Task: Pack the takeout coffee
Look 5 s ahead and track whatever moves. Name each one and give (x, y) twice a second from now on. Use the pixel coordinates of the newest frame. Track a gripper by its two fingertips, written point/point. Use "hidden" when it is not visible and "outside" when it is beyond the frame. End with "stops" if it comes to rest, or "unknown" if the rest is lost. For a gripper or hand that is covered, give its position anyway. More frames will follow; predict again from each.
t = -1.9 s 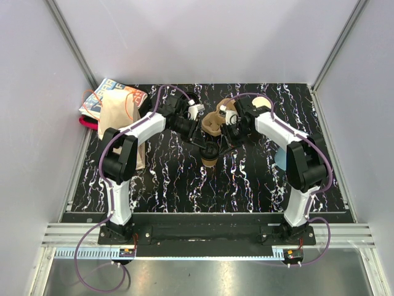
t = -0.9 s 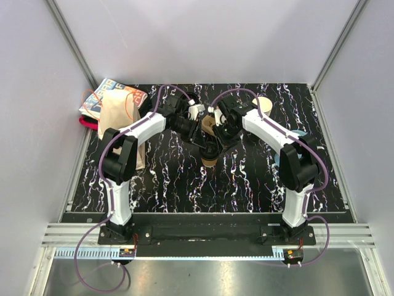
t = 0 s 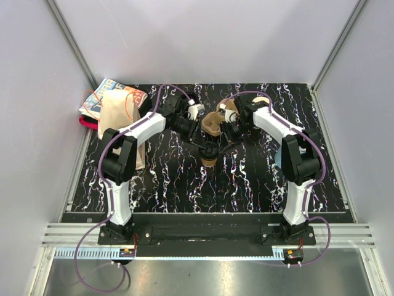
robot's left gripper: (202, 147)/(205, 148) (202, 147)/(205, 148) (202, 147)/(205, 148) (202, 147)/(205, 148) (202, 147)/(205, 148) (200, 145)/(206, 147) (199, 138)/(208, 141) (193, 112)/(205, 116) (158, 67)/(175, 77) (116, 85)/(137, 87) (110, 91)/(132, 92)
robot's right gripper: (219, 152)/(222, 152) (217, 145)/(220, 145) (216, 145)/(218, 145) (215, 145)/(217, 144) (216, 137)/(220, 136) (215, 134)/(220, 133) (219, 135)/(227, 132) (217, 141)/(226, 133) (210, 149)/(220, 135) (207, 156)/(213, 143) (208, 158)/(211, 148)

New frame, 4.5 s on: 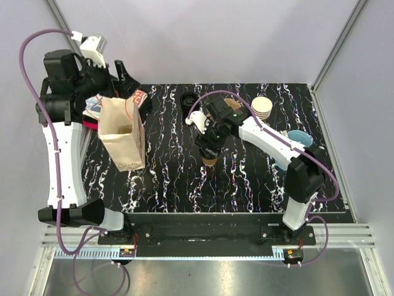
brown coffee cup with black lid: (210, 153) (210, 153) (210, 153) (211, 149) (216, 126) (219, 112) (221, 104) (226, 92) (234, 84) (234, 82) (210, 93)
paper bag with orange handles: (122, 131) (122, 131) (122, 131) (122, 131) (122, 131) (122, 131) (123, 131) (144, 132) (169, 140) (183, 147) (183, 147)
robot's left gripper: (117, 79)/(139, 83) (111, 91)/(132, 92) (110, 93)/(131, 94) (111, 93)/(131, 94) (113, 96)/(133, 99) (117, 96)/(137, 101) (133, 97)/(134, 98) (156, 100)/(156, 100) (189, 117)/(189, 117) (197, 122)/(204, 140) (167, 82)/(183, 104)
robot's right gripper: (207, 156)/(213, 142) (208, 157)/(211, 147) (208, 156)/(210, 150) (207, 155)/(207, 155) (210, 137)/(210, 137) (217, 110)/(217, 110) (221, 107)/(221, 107) (227, 92)/(227, 92) (235, 83)/(235, 83) (236, 80)/(236, 80) (218, 90)/(218, 90)

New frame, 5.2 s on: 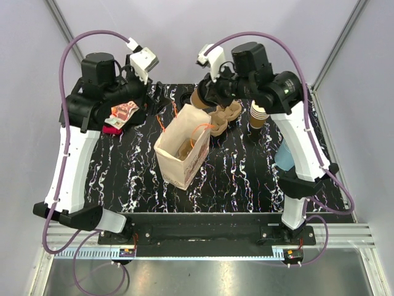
brown coffee cup with black lid: (203, 97) (195, 110) (191, 122) (189, 131) (190, 137) stops
robot's left gripper: (153, 82)/(171, 100) (151, 90)/(168, 103) (159, 97)/(167, 103) (162, 100)/(165, 103) (163, 101)/(163, 101) (161, 101)/(161, 101) stops
robot's right gripper: (207, 97)/(207, 97) (193, 109)/(193, 109) (191, 119)/(191, 119) (189, 129)/(189, 129) (191, 135)/(191, 135) (193, 139)/(193, 139) (194, 141)/(194, 141) (193, 140)/(193, 140) stops

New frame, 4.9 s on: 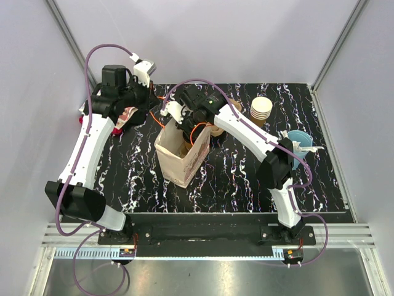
robot's left gripper: (159, 102)/(159, 102) (160, 102)/(160, 102) (160, 102)/(160, 102) (160, 102)/(160, 102) (160, 102)/(160, 102) (160, 102)/(160, 102) (153, 99)/(153, 99) (147, 97)/(147, 97) stops

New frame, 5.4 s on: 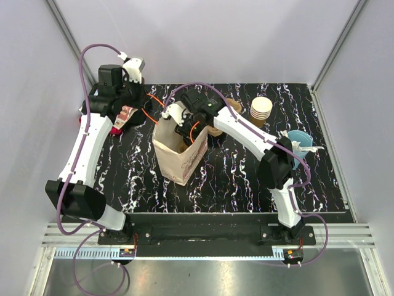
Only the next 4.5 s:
robot's left gripper: (148, 98)/(148, 98) (149, 98)/(149, 98) (150, 99)/(151, 99) (148, 98)/(158, 101) (146, 96)/(164, 102) (154, 96)/(172, 106) (155, 97)/(173, 107) stops
robot's right gripper: (190, 144)/(193, 137) (186, 139)/(192, 124) (183, 131)/(191, 112) (187, 112)/(199, 91) (236, 79)/(256, 67) (279, 117)/(294, 111) (279, 131)/(288, 126) (280, 130)/(287, 127) (283, 130)/(288, 128) (288, 131)/(291, 130)

